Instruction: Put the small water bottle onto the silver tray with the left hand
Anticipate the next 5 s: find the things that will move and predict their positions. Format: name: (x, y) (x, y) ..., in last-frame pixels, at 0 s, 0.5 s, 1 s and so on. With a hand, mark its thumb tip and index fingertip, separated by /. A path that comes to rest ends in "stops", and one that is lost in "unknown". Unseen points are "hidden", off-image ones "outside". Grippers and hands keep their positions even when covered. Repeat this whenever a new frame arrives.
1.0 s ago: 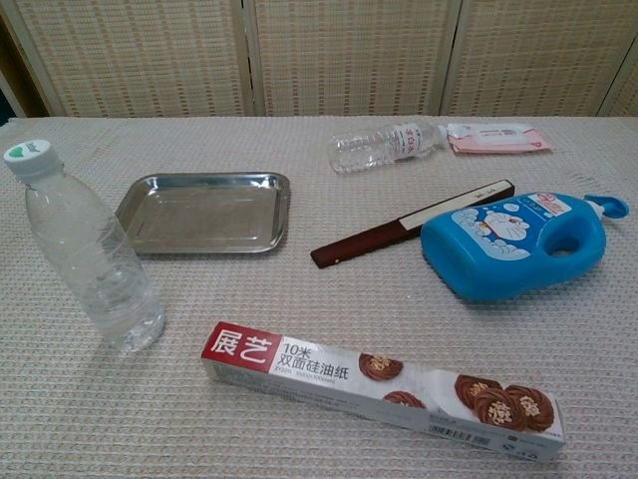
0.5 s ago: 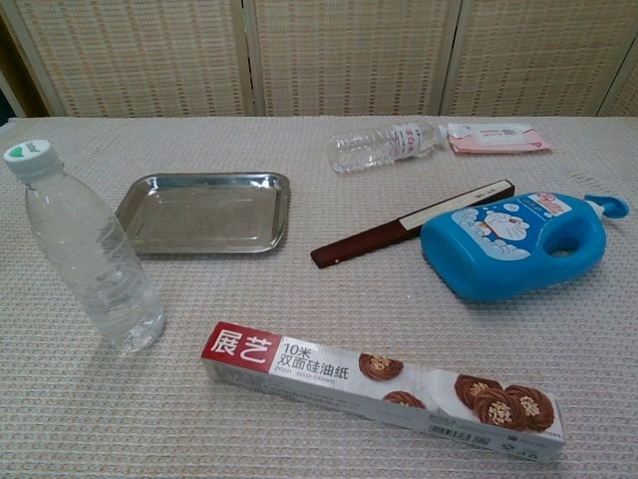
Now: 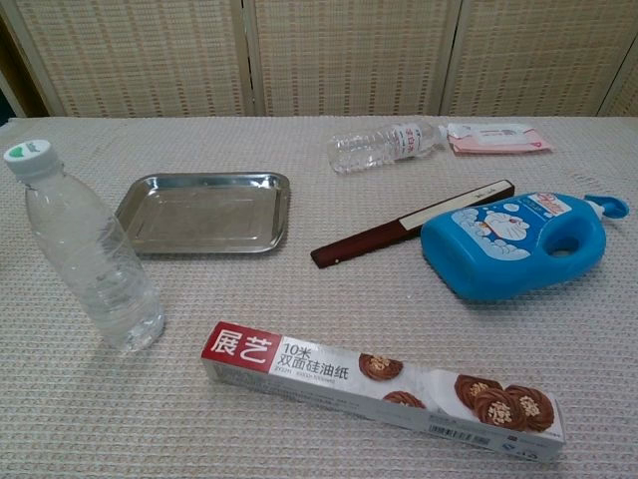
clear water bottle with white and green cap: (88, 251) (88, 251) (88, 251) (93, 250) (105, 247) (112, 246) (96, 220) (44, 158) (22, 101) (32, 85) (33, 85)
black five-fingered robot hand: outside (0, 249)/(20, 174) (5, 261)/(60, 186) (71, 281)/(108, 198) (97, 276)/(126, 197) (111, 268)/(137, 209) (100, 242)/(125, 196) (49, 185)/(71, 139) (29, 126)/(46, 81) (38, 95)/(46, 56) (45, 107)/(53, 62)

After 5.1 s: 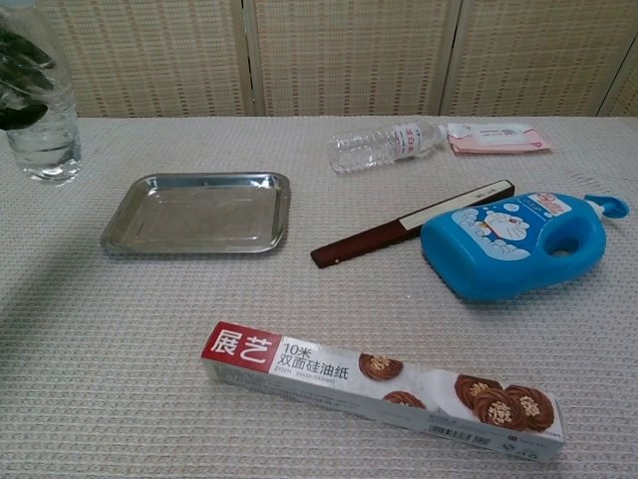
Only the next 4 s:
clear water bottle with white and green cap: (33, 85) (64, 95) (70, 63) (58, 75) (56, 83) (103, 125) (145, 146) (160, 158) (165, 160)
black five-fingered robot hand: (46, 109)/(54, 63) (63, 90)/(71, 63) (73, 56)/(81, 36) (64, 73)/(70, 47) (65, 84)/(72, 58) (116, 133)/(119, 107) (158, 156)/(157, 128) (172, 167)/(170, 139) (172, 194)/(165, 148)

